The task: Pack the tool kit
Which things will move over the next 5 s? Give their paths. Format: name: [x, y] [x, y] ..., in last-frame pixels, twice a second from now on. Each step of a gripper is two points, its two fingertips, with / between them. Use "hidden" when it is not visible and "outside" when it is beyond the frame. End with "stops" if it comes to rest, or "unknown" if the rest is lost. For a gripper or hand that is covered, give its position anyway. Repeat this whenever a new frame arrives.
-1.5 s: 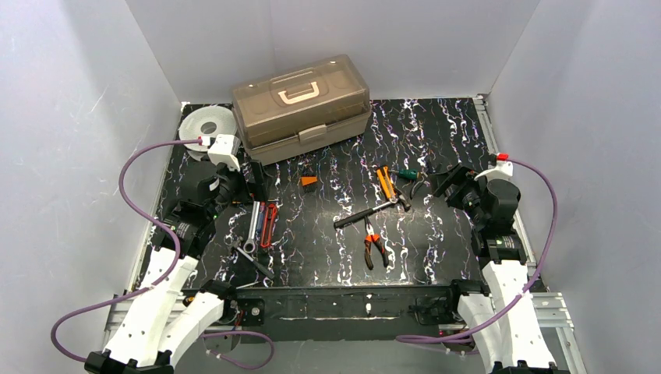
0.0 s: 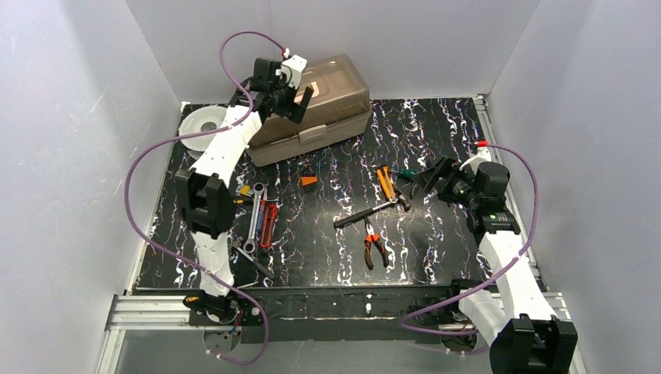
translucent brown toolbox: [302, 110] [299, 106] [297, 104] [303, 108] [304, 111] [304, 111] [304, 112] [309, 124] [322, 143] stops
orange hex key set: [309, 180] [309, 180] [309, 180] [309, 180] [309, 180] [309, 180] [309, 180] [315, 185] [351, 207] stops
robot's left gripper: [278, 99]/[303, 113] [276, 94]/[301, 105] [282, 100]/[309, 106] [298, 112]/[324, 115] [277, 80]/[305, 83] [256, 71]/[257, 71] [249, 77]/[249, 77] [264, 105]/[264, 105] [281, 126]/[299, 122] [291, 110]/[317, 109] [331, 114]/[350, 114]
robot's right gripper: [414, 175]/[433, 182] [413, 176]/[431, 184] [410, 177]/[428, 184] [409, 177]/[426, 183] [409, 177]/[427, 183] [409, 176]/[427, 183] [409, 178]/[427, 185] [402, 182]/[419, 188] [385, 168]/[401, 174] [375, 134]/[392, 143] [382, 137]/[400, 148]

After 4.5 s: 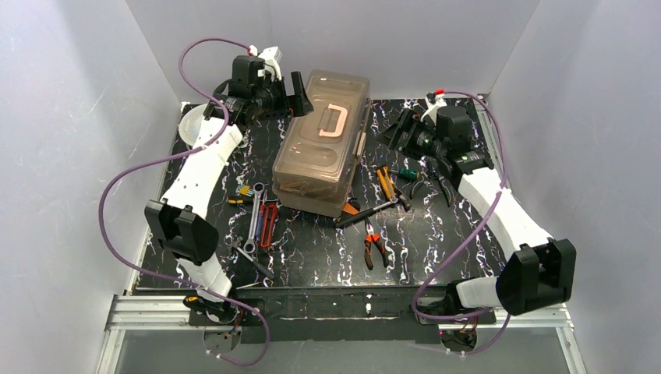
robot's left gripper: [287, 110]/[314, 109] [327, 113]/[348, 113] [338, 119]/[358, 118] [340, 123]/[363, 126] [340, 120]/[356, 114] [340, 118]/[351, 109] [339, 117]/[350, 106] [336, 116]/[346, 105] [341, 116]/[359, 111] [334, 125]/[356, 127] [341, 127]/[361, 127]
robot's right gripper: [375, 137]/[392, 145] [380, 135]/[399, 146] [383, 139]/[402, 150] [386, 141]/[405, 153] [387, 143]/[406, 153] [369, 117]/[369, 117] [355, 113]/[355, 113] [342, 122]/[342, 122] [369, 122]/[369, 122] [389, 122]/[389, 122] [382, 123]/[382, 123]

